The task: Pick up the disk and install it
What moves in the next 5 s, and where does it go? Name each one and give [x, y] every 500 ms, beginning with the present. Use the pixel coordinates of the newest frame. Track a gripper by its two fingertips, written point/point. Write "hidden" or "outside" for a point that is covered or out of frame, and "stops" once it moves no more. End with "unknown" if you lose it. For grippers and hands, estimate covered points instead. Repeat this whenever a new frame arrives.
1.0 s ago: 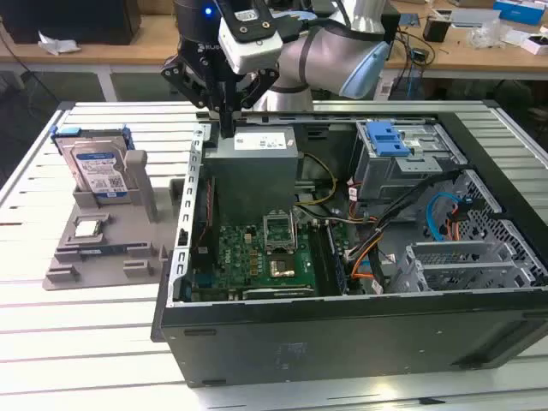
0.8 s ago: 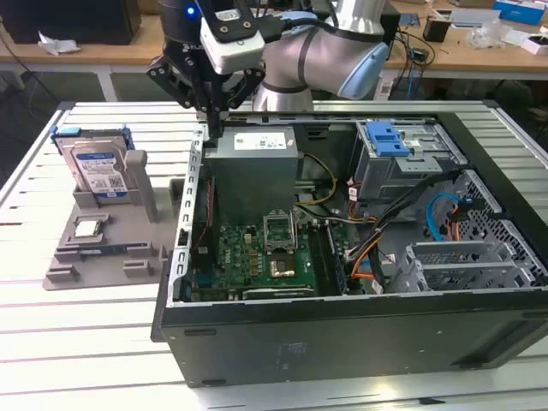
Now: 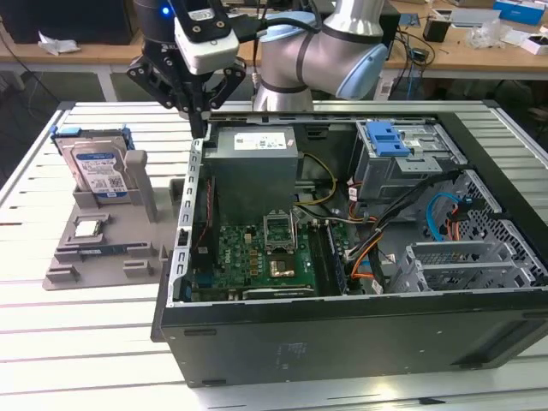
gripper: [202, 136]/[202, 136] [195, 136]/[195, 136] [183, 136]/[183, 136] [175, 136]/[175, 136] [167, 136]/[166, 136] [161, 136]/[161, 136] [154, 136]/[154, 136] [148, 136]/[147, 136] [136, 136]/[136, 136] [128, 136]/[128, 136] [116, 137]/[116, 137]

